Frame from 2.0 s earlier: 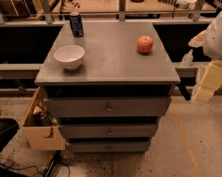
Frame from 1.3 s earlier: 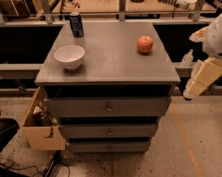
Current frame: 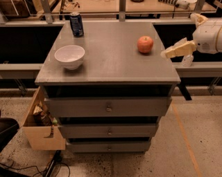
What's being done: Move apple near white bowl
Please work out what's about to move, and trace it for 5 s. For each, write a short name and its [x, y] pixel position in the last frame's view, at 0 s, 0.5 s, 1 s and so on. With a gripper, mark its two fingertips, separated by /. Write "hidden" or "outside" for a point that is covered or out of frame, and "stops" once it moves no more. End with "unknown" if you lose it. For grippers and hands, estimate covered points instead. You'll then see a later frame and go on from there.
robot gripper with cream fingers: [162, 55]/[192, 16] [160, 54]/[191, 15] [156, 51]/[186, 17] [150, 46]/[179, 21] [145, 42]/[171, 24] [142, 46]/[167, 30] [140, 49]/[163, 36] [137, 50]/[156, 38] [136, 47]/[147, 40] [136, 47]/[144, 40] [135, 47]/[143, 40]

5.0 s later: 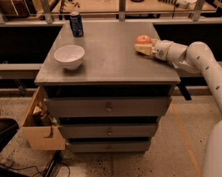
red apple: [143, 44] [144, 36] [144, 28] [135, 25] [120, 27] [103, 28] [89, 30] [80, 35] [76, 40] [72, 45] [70, 47]
robot gripper with cream fingers: [135, 47]/[143, 40] [135, 40]/[143, 32] [136, 32]/[143, 23] [126, 32]/[134, 21] [112, 35]/[119, 22] [96, 37]/[102, 24] [80, 38]/[87, 26] [72, 42]/[79, 30] [68, 47]/[75, 35] [64, 52]/[70, 41] [62, 53]/[68, 43]

